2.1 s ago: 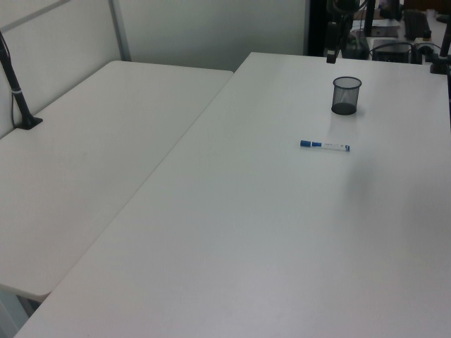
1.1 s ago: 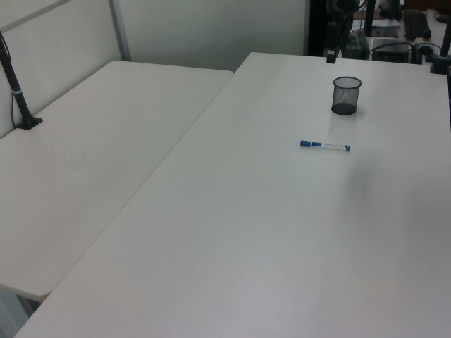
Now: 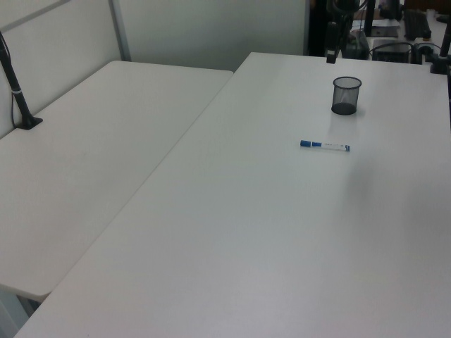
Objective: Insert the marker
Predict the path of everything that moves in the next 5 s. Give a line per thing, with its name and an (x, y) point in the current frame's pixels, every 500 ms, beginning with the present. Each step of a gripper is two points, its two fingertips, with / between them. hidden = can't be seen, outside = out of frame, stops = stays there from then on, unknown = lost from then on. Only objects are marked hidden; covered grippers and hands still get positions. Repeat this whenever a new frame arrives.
blue and white marker: (325, 146) (325, 146) (325, 146) (325, 146) (325, 146) (325, 146) (325, 146) (325, 146) (324, 148) (325, 131) (326, 104)
gripper: (340, 49)/(330, 62) (340, 50)/(330, 62) (340, 50)/(330, 62) (340, 49)/(330, 62) (341, 55)/(341, 71) (333, 88)/(334, 106) (316, 119)/(309, 137) (307, 136)/(299, 152) (303, 143)/(299, 151) (303, 144)/(301, 148) (305, 100)/(302, 103)

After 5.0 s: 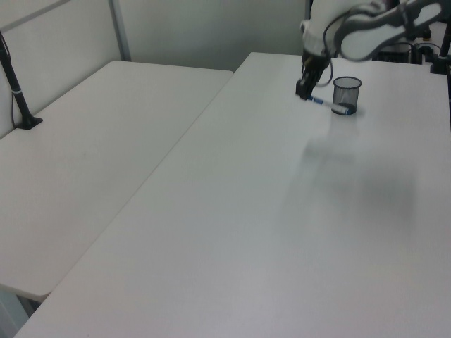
blue and white marker: (326, 104) (344, 55) (347, 37) (341, 55) (341, 65) (344, 76) (344, 85) (343, 91) stops
gripper: (305, 98)/(302, 101) (324, 43)/(320, 45) (331, 19)/(327, 22) (326, 38)/(323, 42) (325, 48)/(322, 51) (328, 63)/(325, 66) (329, 62)/(324, 68) (335, 50)/(322, 63) (338, 31)/(324, 44) (344, 21)/(327, 32) (351, 30)/(334, 41)

